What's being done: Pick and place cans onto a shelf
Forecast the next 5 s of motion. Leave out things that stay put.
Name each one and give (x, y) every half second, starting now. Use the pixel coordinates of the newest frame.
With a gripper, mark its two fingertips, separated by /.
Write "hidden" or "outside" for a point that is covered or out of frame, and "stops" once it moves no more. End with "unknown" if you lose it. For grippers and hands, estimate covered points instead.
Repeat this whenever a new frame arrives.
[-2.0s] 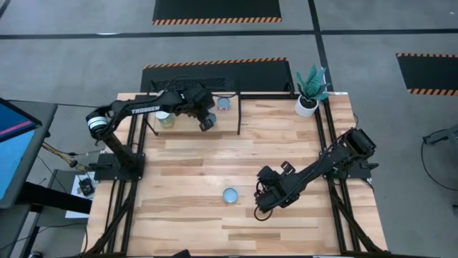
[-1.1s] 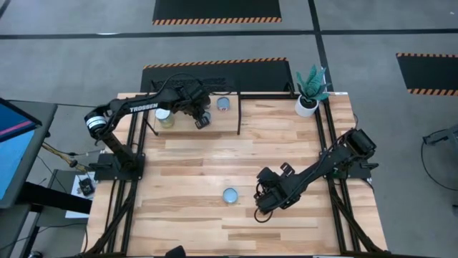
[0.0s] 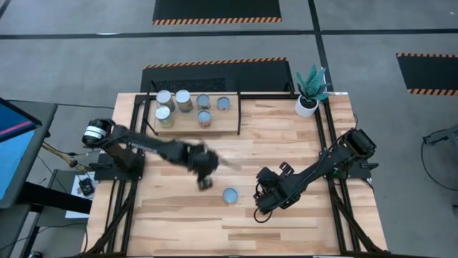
small can with green label: (230, 196) (230, 196) (230, 196) (229, 196) (228, 197) (226, 197) (225, 198) (225, 194) (224, 186) (220, 150) (217, 123)
robot's left gripper: (212, 170)/(212, 171) (191, 196)/(191, 197) stops
robot's right gripper: (266, 178)/(266, 177) (241, 173)/(242, 172) (231, 185)/(231, 184) (232, 191)/(232, 190) (228, 192)/(228, 189) (226, 193)/(226, 189) (225, 194)/(226, 190) (225, 188)/(225, 187) (224, 180)/(224, 180) (220, 147)/(220, 147) (214, 118)/(214, 117)

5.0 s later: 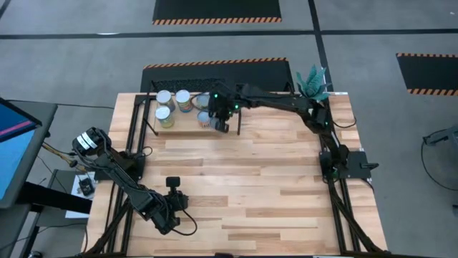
robot's left gripper: (188, 198)/(188, 199) (190, 195)/(190, 196) (190, 194)/(190, 195) (190, 194)/(190, 195) (190, 194)/(190, 195) (190, 194)/(190, 195) (191, 195)/(191, 196) (189, 185)/(189, 186) (167, 134)/(167, 135) (152, 118)/(153, 119) (162, 126)/(162, 127)
robot's right gripper: (214, 118)/(214, 117) (219, 113)/(219, 113) (219, 113)/(219, 112) (219, 114)/(220, 111) (219, 114)/(219, 111) (221, 114)/(221, 111) (220, 115)/(221, 112) (227, 123)/(227, 120) (235, 130)/(234, 126) (220, 120)/(219, 117) (223, 120)/(223, 116)

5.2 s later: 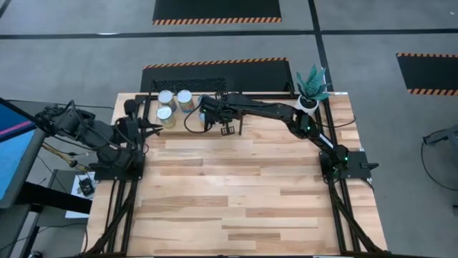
robot's right gripper: (222, 116)/(222, 113) (221, 118)/(220, 116) (223, 116)/(222, 114) (225, 118)/(225, 115) (226, 121)/(226, 118) (225, 124)/(225, 120) (225, 121)/(225, 118) (219, 126)/(218, 123) (215, 119)/(215, 115) stops

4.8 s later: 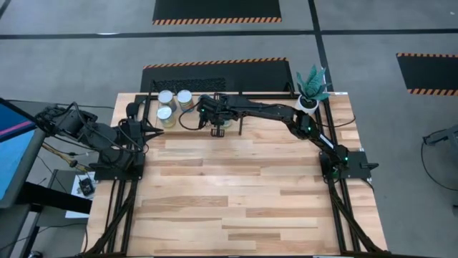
robot's left gripper: (164, 131)/(164, 132) (164, 131)/(164, 132) (164, 131)/(164, 133) (164, 131)/(164, 133) (164, 131)/(164, 133) (164, 131)/(164, 133) (169, 115)/(170, 116) (203, 96)/(203, 97) (201, 107)/(201, 108) stops
robot's right gripper: (213, 119)/(214, 116) (213, 118)/(213, 115) (214, 122)/(214, 119) (207, 117)/(207, 114) (197, 113)/(198, 110) (189, 106)/(190, 103) (211, 91)/(212, 88) (260, 125)/(262, 122) (271, 158)/(273, 155) (272, 172)/(274, 169) (272, 175)/(273, 172)

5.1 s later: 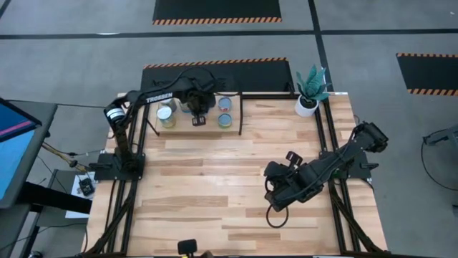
robot's left gripper: (201, 111)/(201, 111) (203, 114)/(203, 115) (204, 114)/(204, 115) (197, 113)/(197, 114) (206, 135)/(207, 136) (208, 165)/(208, 166) (208, 166)/(208, 167) (211, 167)/(211, 169) (203, 164)/(203, 165) (188, 171)/(188, 172) (174, 169)/(174, 170)
robot's right gripper: (271, 175)/(273, 172) (271, 175)/(273, 172) (271, 175)/(273, 172) (271, 176)/(273, 172) (268, 183)/(270, 180) (262, 191)/(264, 187) (260, 186)/(262, 183) (257, 180)/(259, 177) (260, 185)/(261, 180) (260, 187)/(259, 183) (271, 181)/(270, 178)

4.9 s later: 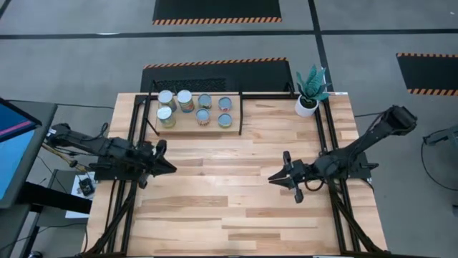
robot's left gripper: (177, 170)/(176, 171) (170, 169)/(170, 170) (167, 172)/(166, 173) (167, 168)/(167, 169) (163, 165)/(162, 166) (163, 170)/(162, 171) (171, 177)/(170, 178) (175, 172)/(174, 173) (179, 152)/(179, 153) stops
robot's right gripper: (269, 182)/(268, 179) (279, 177)/(278, 173) (286, 174)/(284, 170) (294, 169)/(292, 165) stops

